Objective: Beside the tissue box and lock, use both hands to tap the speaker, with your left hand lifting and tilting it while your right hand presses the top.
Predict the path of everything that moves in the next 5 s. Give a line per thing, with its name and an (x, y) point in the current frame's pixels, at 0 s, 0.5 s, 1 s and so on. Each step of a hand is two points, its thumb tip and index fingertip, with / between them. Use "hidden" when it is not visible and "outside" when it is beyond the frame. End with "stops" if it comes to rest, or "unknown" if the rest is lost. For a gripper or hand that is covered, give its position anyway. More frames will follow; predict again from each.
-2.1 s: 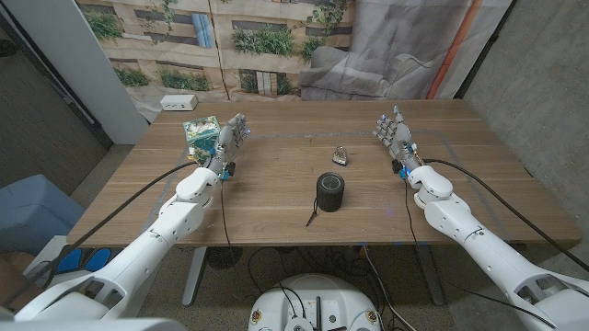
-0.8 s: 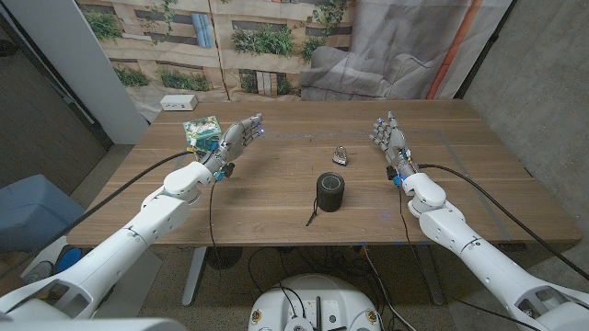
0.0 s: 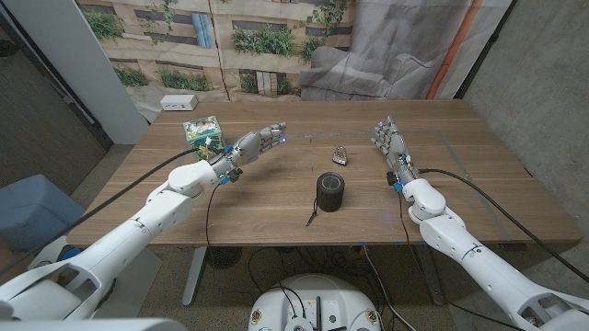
left hand: (275, 127)/(285, 124) (288, 134)/(298, 132) (297, 145)/(306, 143) (300, 169)/(315, 154) (302, 180)/(321, 160) (303, 188)/(325, 165) (304, 192)/(329, 170) (306, 194)/(333, 172) (309, 198)/(336, 173) (314, 200)/(340, 175) (320, 202)/(347, 177)
right hand: (389, 117)/(380, 122) (388, 120)/(380, 126) (388, 121)/(381, 127) (391, 123)/(383, 129) (394, 124)/(386, 129) (398, 124)/(389, 129) (399, 125)/(391, 130) (400, 127)/(392, 131) (401, 128)/(393, 132) stops

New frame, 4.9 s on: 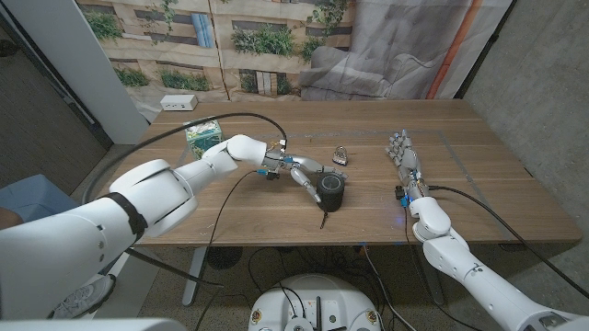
black cylindrical speaker: (330, 191) (332, 192) (334, 191) (336, 191) (338, 191) (336, 190) (334, 186) (330, 177) (339, 165) (343, 158) (344, 154)
left hand: (319, 201)/(347, 177) (322, 204)/(348, 180) (325, 206)/(344, 182) (327, 207)/(343, 182) (329, 208)/(342, 182) (329, 207)/(342, 181) (330, 203)/(340, 177) (330, 194)/(336, 167) (340, 180)/(342, 153) (345, 172)/(345, 146) (349, 166)/(345, 145)
right hand: (404, 130)/(396, 133) (407, 131)/(399, 135) (410, 133)/(401, 137) (411, 134)/(402, 138) (411, 135)/(402, 139) (411, 136)/(402, 140) (410, 137)/(400, 141) (410, 133)/(401, 137) (411, 127)/(402, 131) (412, 122)/(402, 126) (412, 117)/(403, 122)

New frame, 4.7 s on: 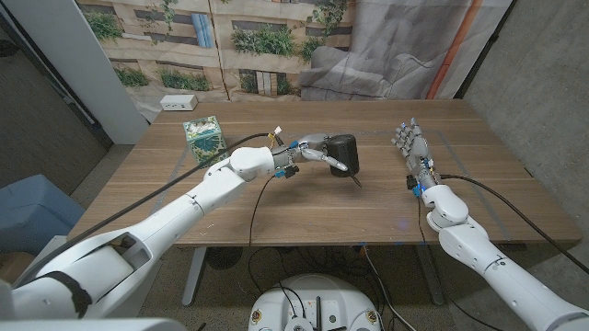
black cylindrical speaker: (343, 155) (345, 154) (347, 154) (346, 155) (346, 157) (347, 160) (348, 163) (348, 167) stops
left hand: (347, 169)/(344, 144) (351, 164)/(345, 145) (353, 162)/(347, 148) (353, 159)/(347, 150) (352, 158)/(347, 153) (352, 158)/(349, 156) (353, 160)/(350, 160) (352, 163)/(350, 163) (352, 166)/(350, 165) stops
right hand: (413, 119)/(403, 124) (411, 116)/(403, 121) (408, 114)/(401, 120) (401, 115)/(397, 120) (391, 118)/(390, 123) (380, 124)/(382, 125) (369, 132)/(376, 127) (364, 139)/(372, 131) (359, 147)/(369, 136) (357, 152)/(365, 139) (354, 153)/(362, 140)

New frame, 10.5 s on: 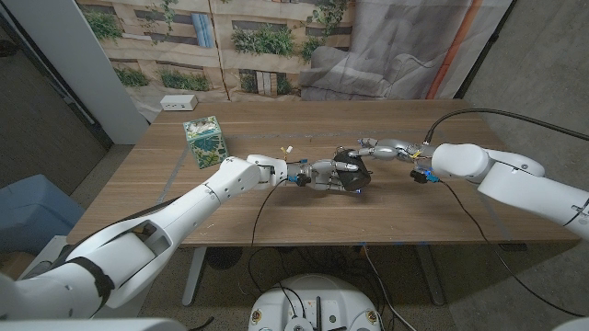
black cylindrical speaker: (352, 170) (351, 170) (348, 166) (344, 162) (339, 158) (334, 158) (330, 159) (326, 161) (322, 163) stops
left hand: (358, 168)/(353, 166) (357, 168)/(353, 166) (354, 165)/(350, 162) (351, 164)/(345, 156) (347, 163)/(339, 150) (342, 166)/(334, 148) (337, 170)/(331, 148) (333, 174)/(328, 149) (329, 178)/(324, 150) (327, 180)/(323, 151) (326, 182)/(323, 153)
right hand: (349, 154)/(358, 141) (350, 147)/(359, 134) (354, 139)/(363, 127) (360, 132)/(368, 121) (367, 123)/(375, 116) (377, 116)/(381, 117) (386, 112)/(384, 119) (390, 114)/(385, 123) (392, 118)/(386, 128) stops

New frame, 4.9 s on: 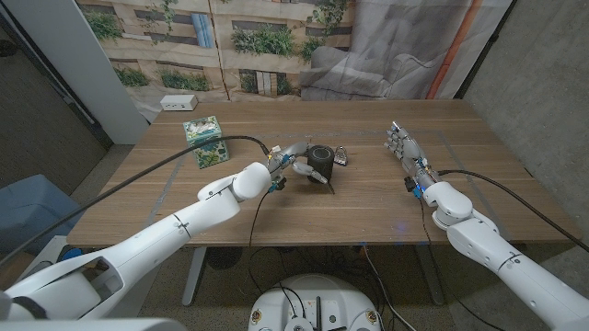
left hand: (326, 181)/(323, 153) (325, 185)/(323, 156) (324, 188)/(322, 160) (323, 190)/(321, 162) (322, 191)/(320, 164) (322, 191)/(318, 164) (322, 188)/(312, 163) (323, 185)/(307, 163) stops

